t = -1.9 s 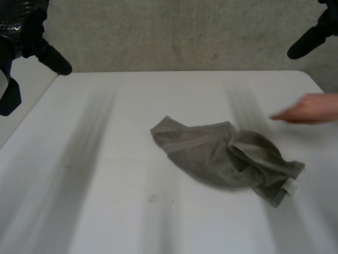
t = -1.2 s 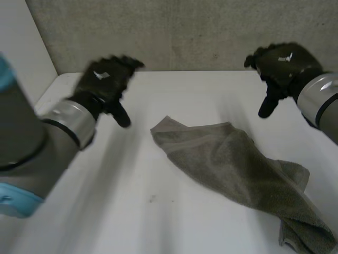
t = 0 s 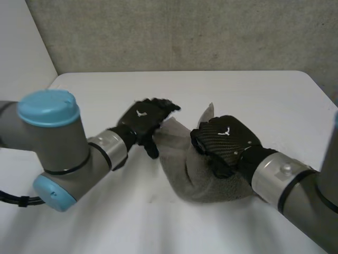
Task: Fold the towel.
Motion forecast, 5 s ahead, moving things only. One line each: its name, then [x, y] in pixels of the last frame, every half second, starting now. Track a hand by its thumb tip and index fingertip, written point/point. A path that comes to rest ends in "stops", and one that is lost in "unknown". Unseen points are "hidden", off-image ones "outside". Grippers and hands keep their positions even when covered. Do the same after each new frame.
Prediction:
grey towel: [211, 164] [219, 183] [197, 174] [174, 166] [160, 162] [158, 162] [157, 158] [153, 150] [149, 141] [144, 134] [136, 129]
left robot hand: [155, 156]/[179, 108] [180, 165]/[198, 136] [165, 161]/[183, 128] [150, 157]/[168, 120] [138, 162]/[153, 133] [133, 170]/[143, 157] [124, 157]/[134, 143] [107, 137]/[116, 122] [91, 117]/[99, 101] [79, 98]/[86, 81] [73, 80]/[80, 63]
right robot hand: [206, 159]/[195, 146] [214, 155]/[202, 139] [203, 164]/[191, 149] [192, 173]/[180, 159] [185, 178]/[174, 165] [185, 175]/[174, 162] [193, 170]/[180, 155] [211, 169]/[196, 148] [229, 169]/[212, 142] [234, 168]/[217, 137] [218, 166]/[207, 137]

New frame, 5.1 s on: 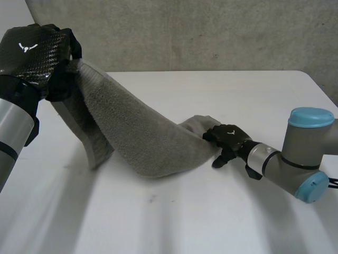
grey towel: [134, 128] [149, 102] [165, 76] [177, 63] [175, 98] [174, 128] [173, 128] [174, 130] [179, 142] [184, 153] [187, 159]
left robot hand: [72, 77]/[79, 59] [65, 53]/[70, 38] [57, 30]/[62, 17] [53, 22]/[56, 10] [58, 74]/[61, 63] [62, 116]/[64, 105] [59, 117]/[62, 107] [58, 121]/[62, 110] [61, 137]/[66, 125] [65, 152]/[70, 141] [72, 157]/[77, 145]
right robot hand: [215, 166]/[204, 137] [240, 109]/[232, 88] [265, 53]/[260, 39] [282, 22]/[278, 13] [262, 92]/[257, 79] [251, 150]/[244, 132] [260, 163]/[250, 145] [266, 164]/[255, 146] [286, 162]/[273, 146] [305, 160]/[292, 146] [311, 151]/[299, 139]

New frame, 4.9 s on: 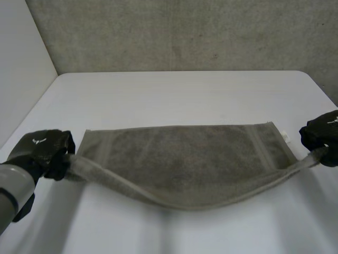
grey towel: [187, 162] [187, 151] [186, 148] [187, 147] [187, 147] [201, 149] [225, 153] [215, 155] [200, 157] [201, 158] [187, 160]
left robot hand: [68, 165]/[73, 153] [88, 132]/[91, 120] [92, 127]/[95, 108] [89, 123]/[90, 76] [88, 134]/[90, 83] [88, 139]/[89, 85] [88, 139]/[89, 86] [103, 139]/[107, 85] [136, 150]/[145, 99] [163, 161]/[173, 113] [158, 145]/[167, 93]
right robot hand: [321, 158]/[306, 146] [281, 130]/[274, 119] [280, 120]/[274, 102] [291, 98]/[290, 58] [289, 146]/[280, 116] [289, 147]/[278, 123] [291, 115]/[281, 95] [245, 129]/[231, 102] [223, 161]/[210, 132] [249, 165]/[242, 138] [221, 151]/[208, 110]

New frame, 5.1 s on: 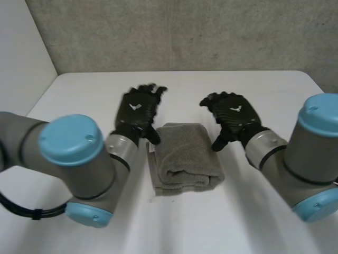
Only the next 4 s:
grey towel: [184, 160] [184, 160] [184, 160] [198, 152] [235, 133] [288, 134] [334, 153] hidden [304, 167]
left robot hand: [157, 142]/[166, 89] [157, 152]/[160, 100] [114, 102]/[115, 34] [70, 83]/[69, 6] [67, 77]/[65, 2] [63, 73]/[57, 0] [58, 70]/[48, 0] [56, 66]/[44, 0] [54, 64]/[40, 0]
right robot hand: [215, 149]/[201, 104] [220, 140]/[209, 96] [253, 83]/[249, 27] [274, 75]/[273, 13] [279, 72]/[278, 5] [284, 63]/[286, 0] [290, 53]/[294, 0] [293, 52]/[298, 0] [292, 52]/[297, 0]
human hand: outside outside outside [256, 137]/[243, 126] [286, 117]/[270, 106] [304, 105]/[286, 94] outside outside outside

